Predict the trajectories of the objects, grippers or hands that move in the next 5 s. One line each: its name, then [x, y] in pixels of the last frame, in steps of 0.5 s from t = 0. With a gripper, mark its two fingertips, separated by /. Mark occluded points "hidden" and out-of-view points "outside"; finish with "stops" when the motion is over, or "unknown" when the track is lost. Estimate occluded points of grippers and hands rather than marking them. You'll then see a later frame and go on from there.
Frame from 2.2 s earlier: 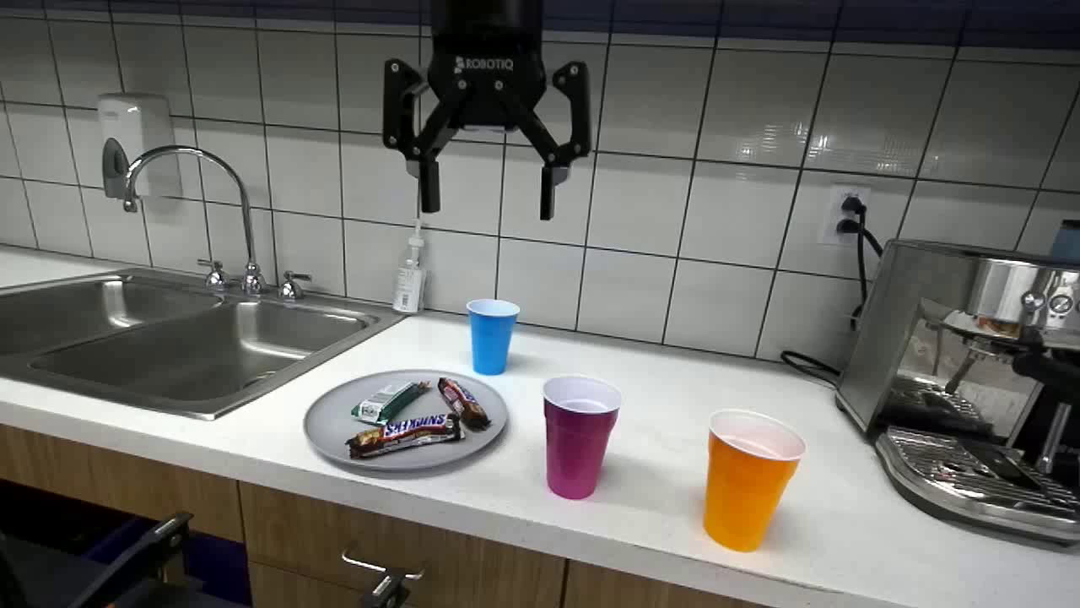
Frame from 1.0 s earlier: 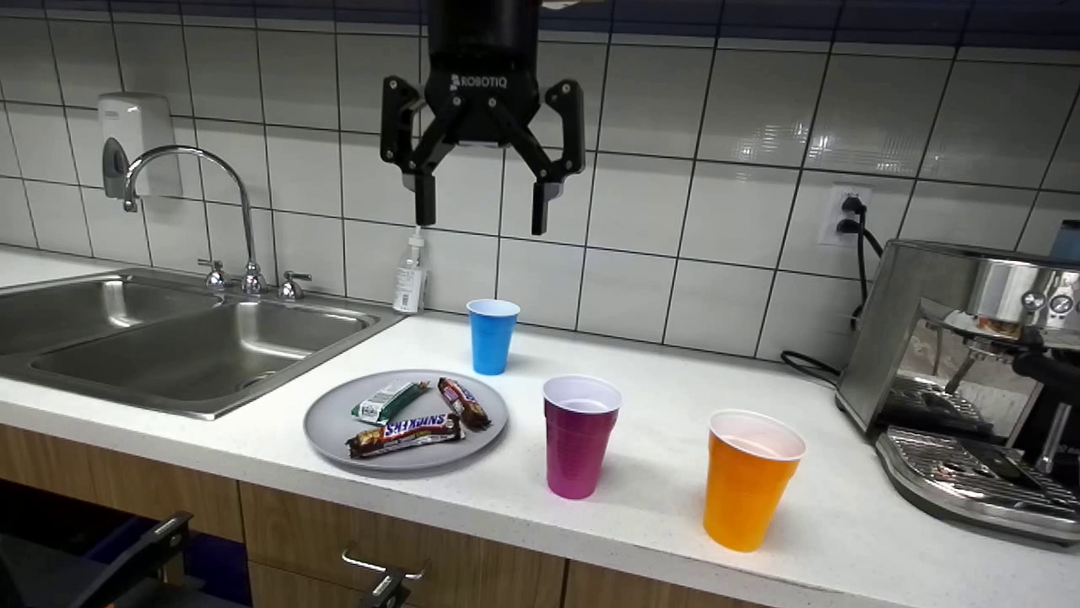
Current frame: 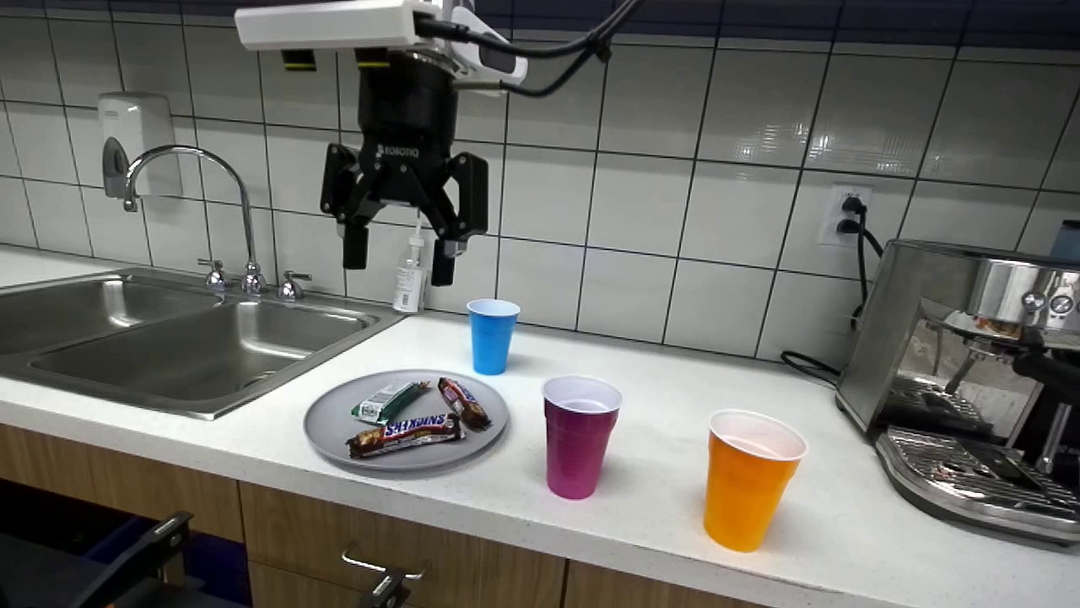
Snickers bar: [405, 436] [405, 436] [405, 436] [405, 436] [405, 436] [405, 436] [405, 436] [406, 439] [410, 426] [428, 393] [464, 375]
gripper: [443, 284]/[359, 270] [431, 322]/[367, 305] [422, 372]/[375, 350] [427, 399]/[390, 376] [430, 411]/[401, 388] [426, 438]/[400, 415] [430, 444]/[408, 425] [421, 444]/[413, 437] [418, 435]/[413, 431] [432, 393]/[428, 389] [474, 364]/[469, 361]

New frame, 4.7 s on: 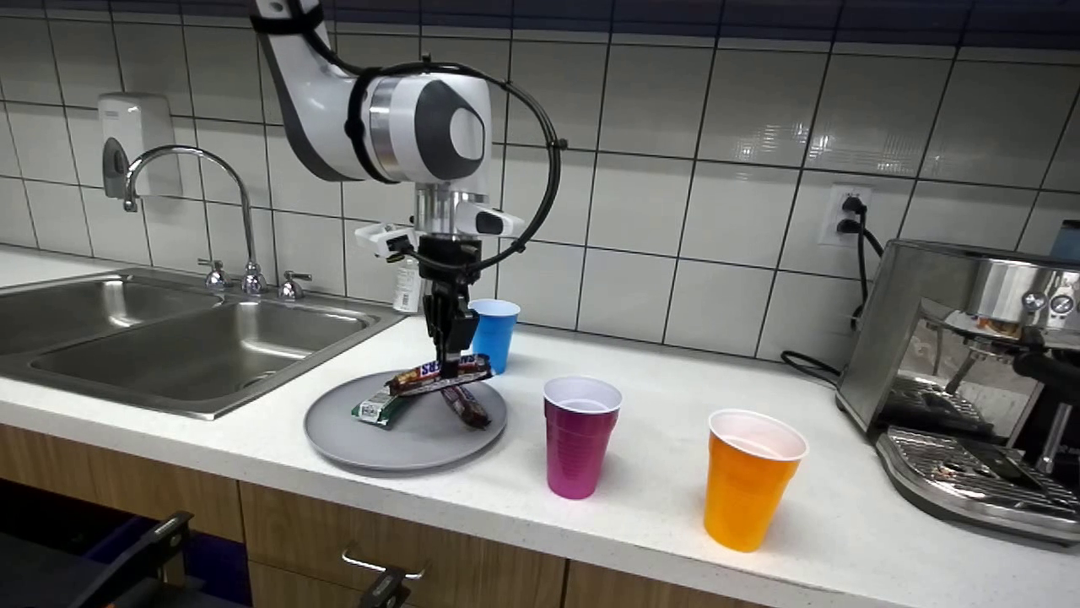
Snickers bar: [439, 375] [485, 374] [532, 374] [576, 376] [580, 415] stops
gripper: [449, 378]/[445, 374] [498, 357]/[493, 354] [544, 365]/[540, 361] [584, 379]/[579, 375] [600, 381]/[576, 369] [581, 361]/[533, 351] [539, 359]/[479, 354] [516, 360]/[451, 358] [517, 360]/[452, 358] [515, 360]/[451, 358] [504, 367]/[441, 367]

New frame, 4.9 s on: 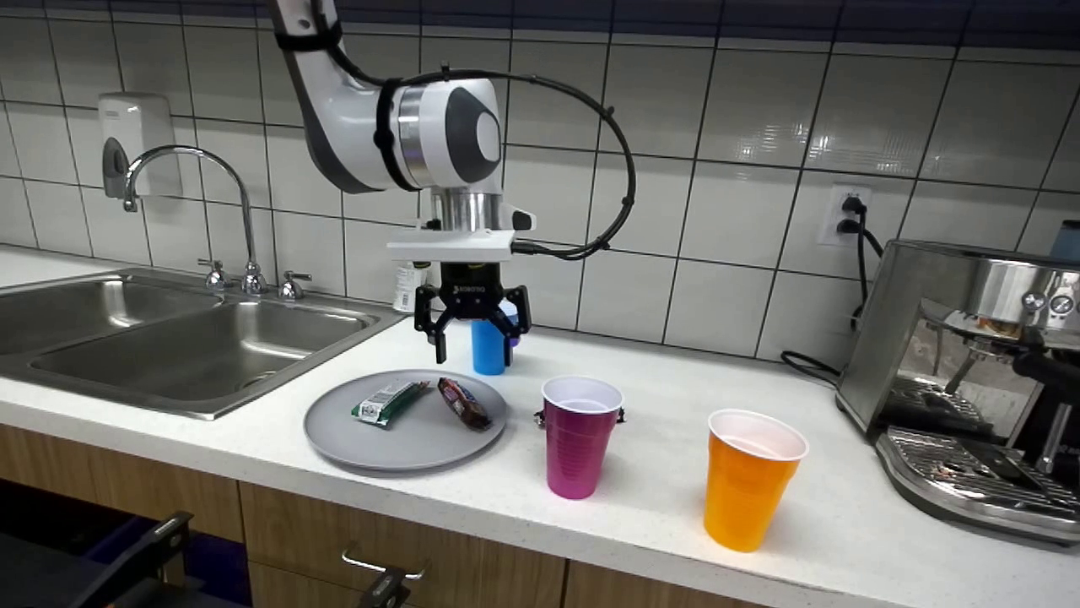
brown candy bar: [464, 404] [464, 404] [464, 404] [464, 404] [464, 404] [461, 404] [458, 401] [468, 392] [499, 372] [530, 354] [546, 362]
gripper: [506, 364]/[444, 363] [501, 374]/[441, 375] [498, 392]/[439, 393] [497, 397]/[440, 398] [489, 396]/[431, 398] [479, 402]/[440, 404] [465, 405]/[454, 405] [470, 389]/[460, 389] [502, 366]/[491, 365] [538, 358]/[528, 356] [557, 367]/[547, 365]

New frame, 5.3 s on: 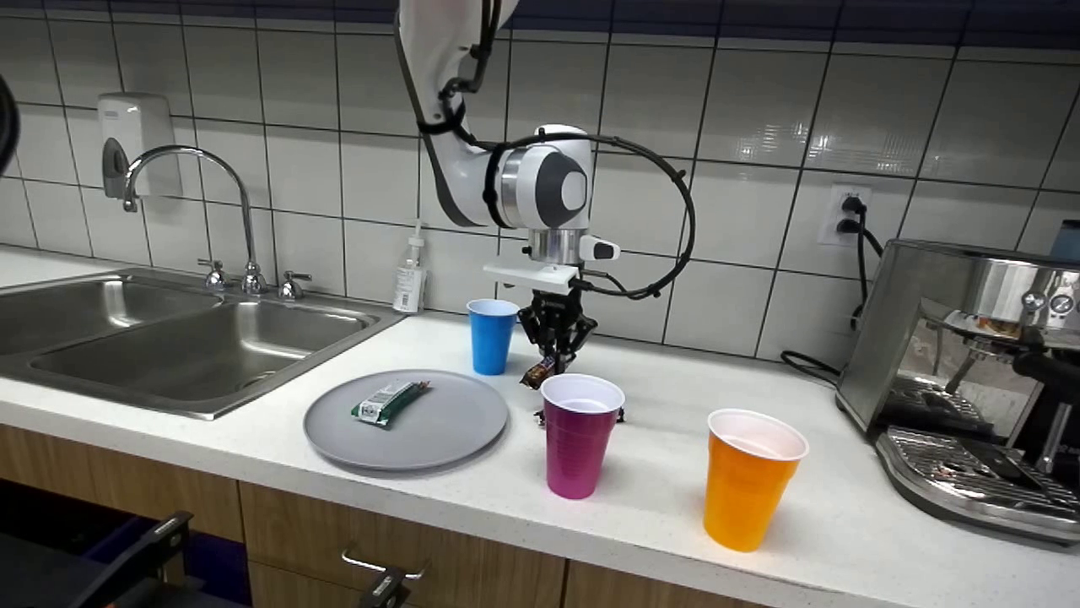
brown candy bar: [550, 367] [551, 376] [557, 399] stops
gripper: [559, 375]/[550, 372] [560, 386]/[552, 383] [570, 379]/[546, 373] [578, 369]/[534, 357] [570, 366]/[522, 354] [539, 360]/[486, 349] [498, 356]/[440, 346] [448, 357]/[386, 348] [423, 362]/[360, 354] [417, 377]/[355, 370] [418, 388]/[359, 381]

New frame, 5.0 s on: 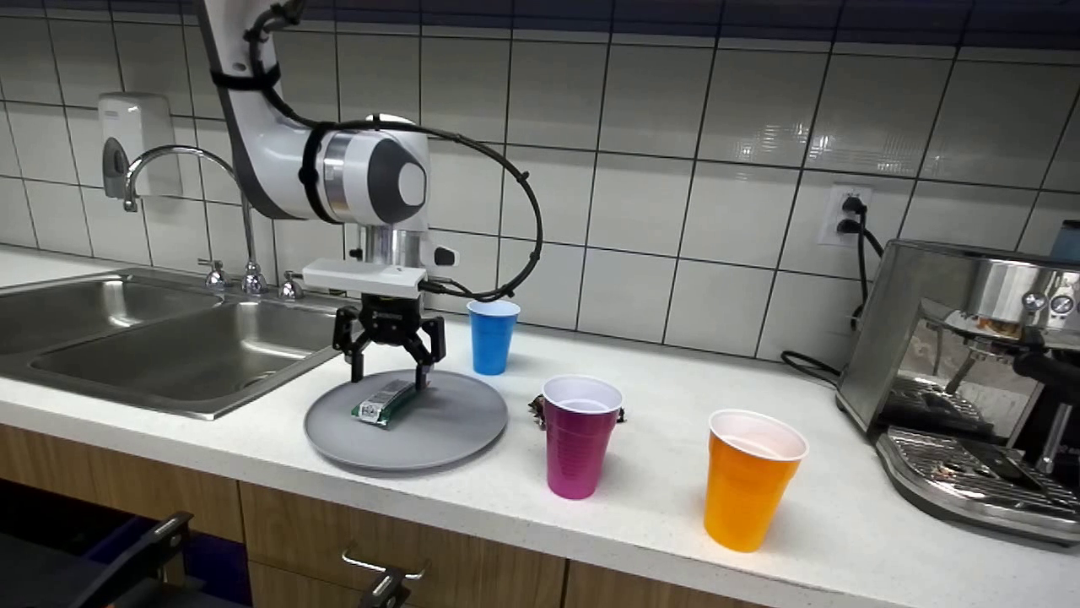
green snack bar: [390, 402] [390, 402] [390, 402] [396, 400] [402, 399] [395, 376] [385, 350] [361, 342] [353, 358] stops
gripper: [418, 388]/[359, 381] [425, 394]/[366, 388] [428, 397]/[371, 391] [416, 403]/[390, 401] [417, 400]/[393, 398] [422, 375]/[399, 373] [398, 352]/[375, 350] [374, 345]/[351, 343] [366, 358]/[345, 356] [371, 364]/[346, 360] [393, 352]/[345, 346]

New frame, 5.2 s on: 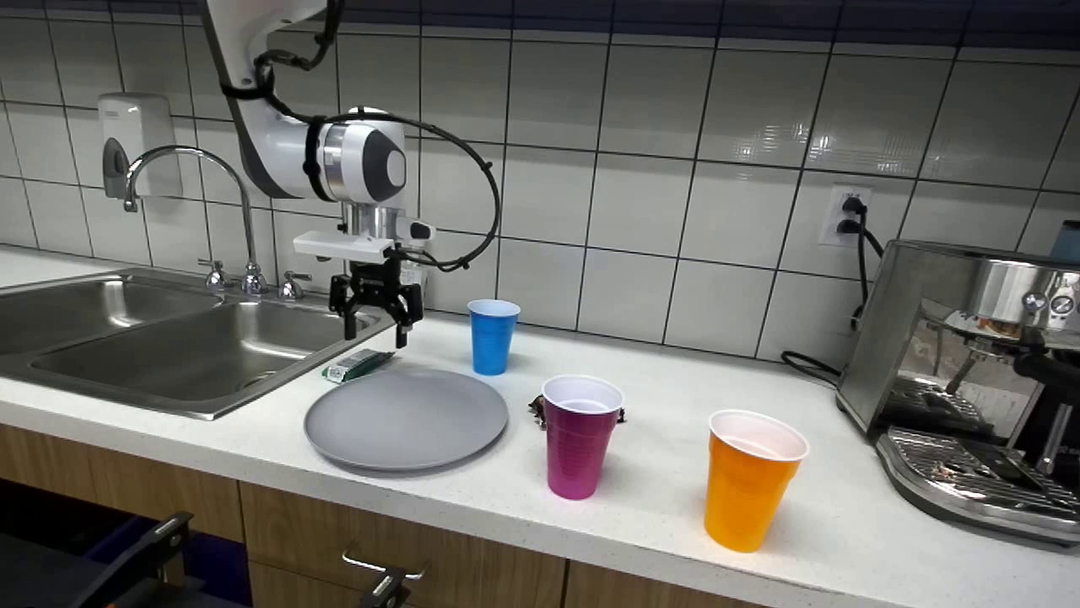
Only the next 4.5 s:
blue plastic cup: [491, 336] [491, 336] [491, 336] [491, 336] [491, 336] [491, 336] [494, 335] [496, 334] [499, 325] [503, 312]
gripper: [400, 346]/[352, 340] [428, 324]/[379, 318] [446, 310]/[398, 304] [461, 300]/[415, 294] [486, 306]/[441, 300] [490, 315]/[454, 310] [482, 321]/[471, 320] [480, 319]/[479, 319] [483, 313]/[481, 313] [485, 298]/[483, 298]

